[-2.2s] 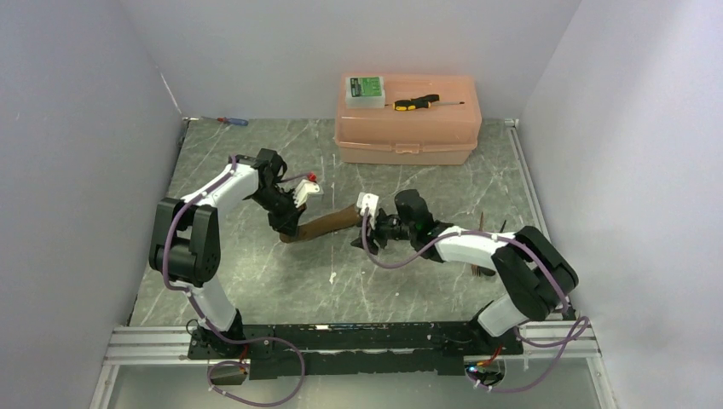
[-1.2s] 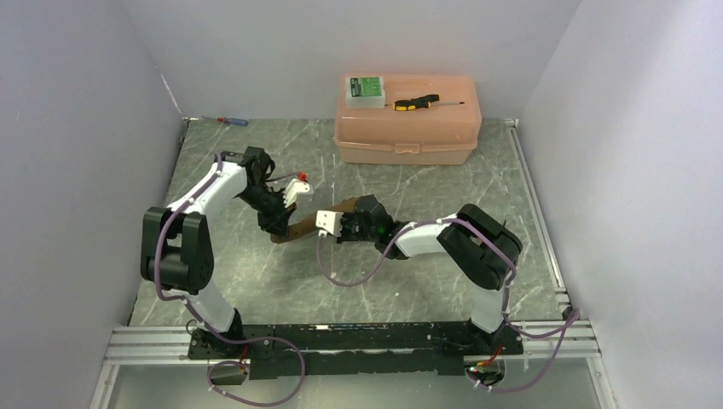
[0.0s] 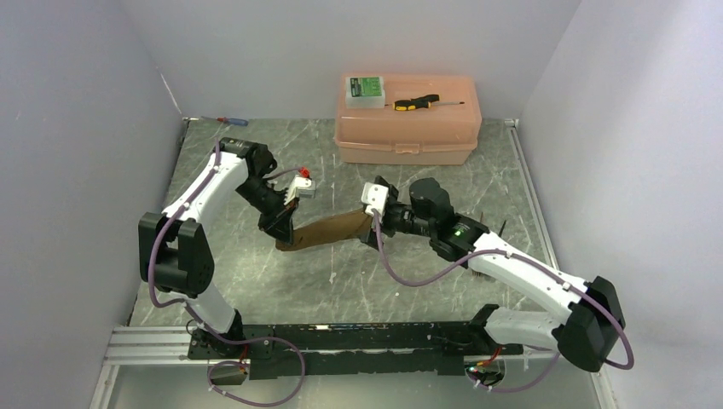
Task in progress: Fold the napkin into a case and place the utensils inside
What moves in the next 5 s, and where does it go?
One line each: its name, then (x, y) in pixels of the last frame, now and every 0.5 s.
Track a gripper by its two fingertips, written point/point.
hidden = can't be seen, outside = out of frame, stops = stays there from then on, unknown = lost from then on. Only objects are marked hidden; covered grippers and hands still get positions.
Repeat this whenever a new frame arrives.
brown cloth napkin: (324, 230) (321, 232) (322, 234) (327, 240) (328, 246) (329, 251) (330, 255) (334, 262) (338, 270) (338, 267) (336, 261)
robot's left gripper: (293, 243)/(293, 243) (294, 242)/(294, 242) (294, 244)/(294, 245) (295, 247)/(294, 247) (300, 251)/(300, 251) (298, 251)/(298, 251) (295, 251)/(295, 252) (299, 258)/(299, 259) (301, 269)/(300, 270) (299, 261)/(299, 262) (300, 259)/(300, 259)
robot's right gripper: (352, 234)/(361, 198) (341, 254)/(342, 220) (335, 245)/(335, 212) (341, 247)/(334, 217) (338, 251)/(329, 227) (344, 268)/(332, 249) (347, 270)/(337, 260) (360, 268)/(356, 265) (382, 264)/(371, 250) (377, 215)/(368, 200) (358, 185)/(371, 171)

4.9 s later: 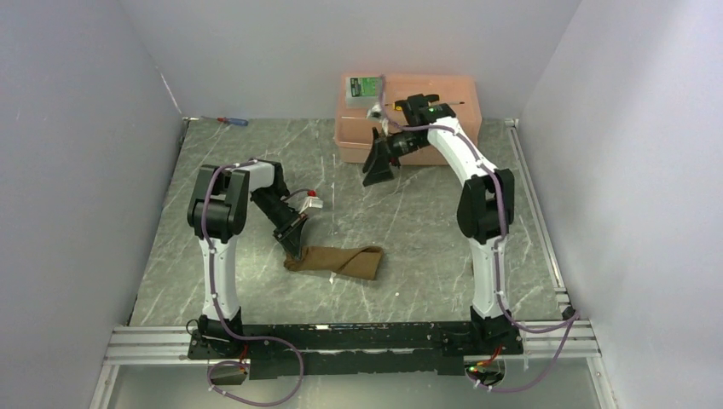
robot's left gripper: (300, 259)/(300, 259) (300, 259)/(300, 259) (297, 258)/(297, 258) (295, 258)/(296, 258) (296, 257)/(296, 257) (293, 256)/(298, 253) (277, 219)/(286, 223) (305, 247)/(305, 247) (298, 256)/(298, 256) stops
robot's right gripper: (362, 184)/(362, 172) (403, 141)/(410, 141) (341, 241)/(342, 240) (357, 256)/(357, 255) (338, 231)/(339, 231) (332, 246)/(332, 246) (332, 245)/(332, 245) (335, 246)/(335, 246) (348, 218)/(349, 218) (349, 251)/(349, 251) (356, 226)/(371, 219)

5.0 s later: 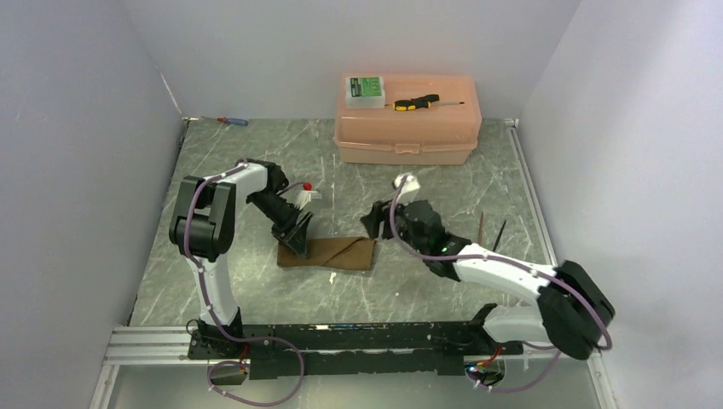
copper fork: (478, 245) (478, 245) (475, 243) (451, 224) (409, 220) (374, 211) (340, 203) (328, 198) (325, 187) (322, 176) (328, 178)
robot's left gripper: (297, 251)/(305, 256) (294, 211)/(307, 221) (242, 160)/(264, 167) (231, 153)/(255, 160) (255, 168)/(273, 170) (302, 179)/(314, 179) (314, 183)/(319, 178) (305, 176)/(305, 176) (293, 171)/(293, 171) (293, 161)/(293, 161) (291, 163)/(292, 162)
robot's right gripper: (362, 217)/(382, 211) (465, 209)/(490, 226) (470, 235)/(486, 248) (447, 225)/(448, 226) (409, 221)/(409, 221) (374, 200)/(375, 199) (334, 199)/(334, 199) (323, 199)/(326, 195) (362, 189)/(381, 191) (346, 184)/(354, 191) (345, 184)/(345, 184)

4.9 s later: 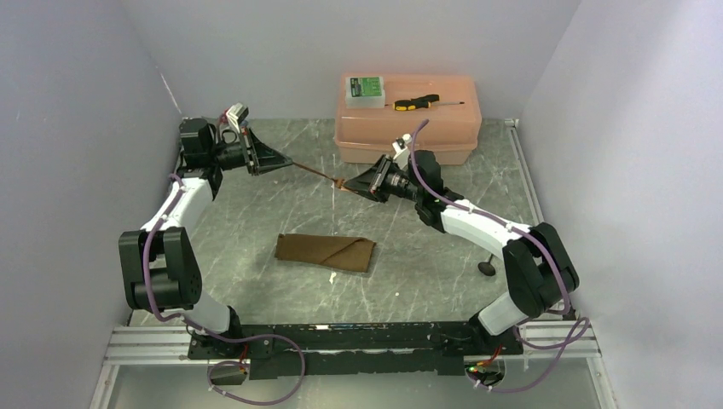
copper fork: (321, 174) (351, 189) (374, 261) (375, 265) (368, 254) (357, 250) (348, 250) (343, 251) (339, 248) (333, 245) (326, 243)
robot's left gripper: (292, 161)/(292, 161) (284, 177)/(290, 173) (278, 223)/(283, 223) (280, 240)/(284, 241) (281, 242)/(284, 243) (280, 245)/(282, 246) stops
robot's right gripper: (344, 184)/(345, 186) (381, 196)/(381, 197) (409, 257)/(410, 258) (411, 262)/(412, 262) (405, 255)/(406, 255) (388, 251)/(388, 252) (384, 251)/(384, 251) (376, 252)/(376, 253) (368, 249)/(369, 249) (366, 248)/(367, 248) (359, 245)/(359, 245)

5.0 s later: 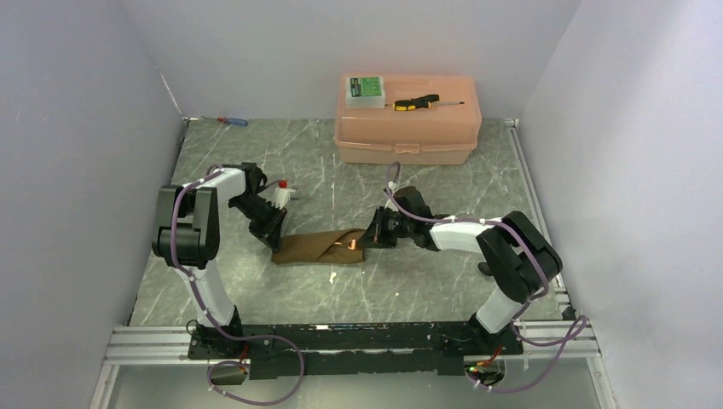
black spoon: (493, 251) (493, 251) (493, 251) (493, 251) (493, 251) (493, 251) (493, 251) (493, 251) (483, 240) (432, 228) (383, 217)
robot's left gripper: (278, 250)/(279, 250) (278, 250)/(278, 251) (278, 250)/(278, 251) (278, 250)/(278, 251) (278, 250)/(278, 251) (277, 250)/(279, 251) (271, 244)/(287, 250) (269, 226)/(283, 231) (252, 198)/(268, 204) (244, 194)/(261, 197) (275, 193)/(286, 191)
robot's right gripper: (357, 244)/(358, 244) (355, 244)/(362, 246) (365, 234)/(378, 235) (367, 242)/(376, 244) (365, 244)/(366, 244) (355, 239)/(362, 240) (421, 200)/(449, 215) (491, 238)/(514, 262) (486, 240)/(488, 242) (424, 220)/(425, 220) (382, 214)/(382, 214)

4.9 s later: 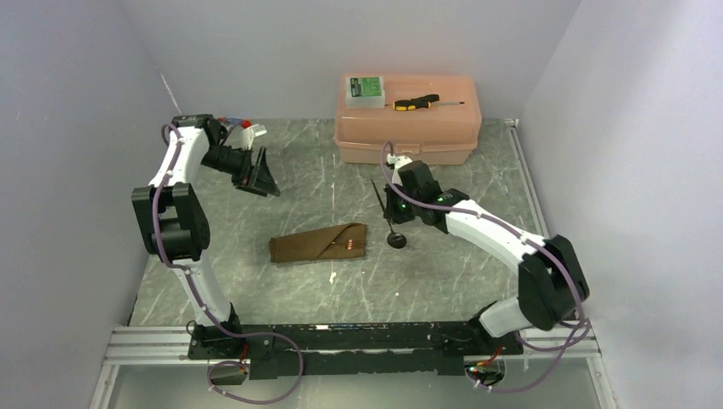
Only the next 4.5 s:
black spoon: (389, 219) (339, 198) (320, 200) (314, 193) (305, 183) (303, 174) (336, 195) (375, 234) (372, 233) (369, 232)
robot's left gripper: (269, 194)/(280, 193) (302, 186)/(309, 178) (302, 174)/(302, 174) (290, 171)/(290, 171) (279, 162)/(279, 162) (277, 158)/(277, 158) (270, 182)/(277, 176) (277, 232)/(280, 231) (274, 243)/(276, 243) (274, 242)/(275, 242)
robot's right gripper: (386, 215)/(387, 215) (336, 196)/(336, 196) (315, 196)/(316, 196) (310, 196)/(328, 186) (333, 185)/(348, 192) (326, 185)/(326, 186) (373, 189)/(373, 189) (416, 248)/(416, 248) (412, 240)/(413, 240) (404, 231)/(405, 231)

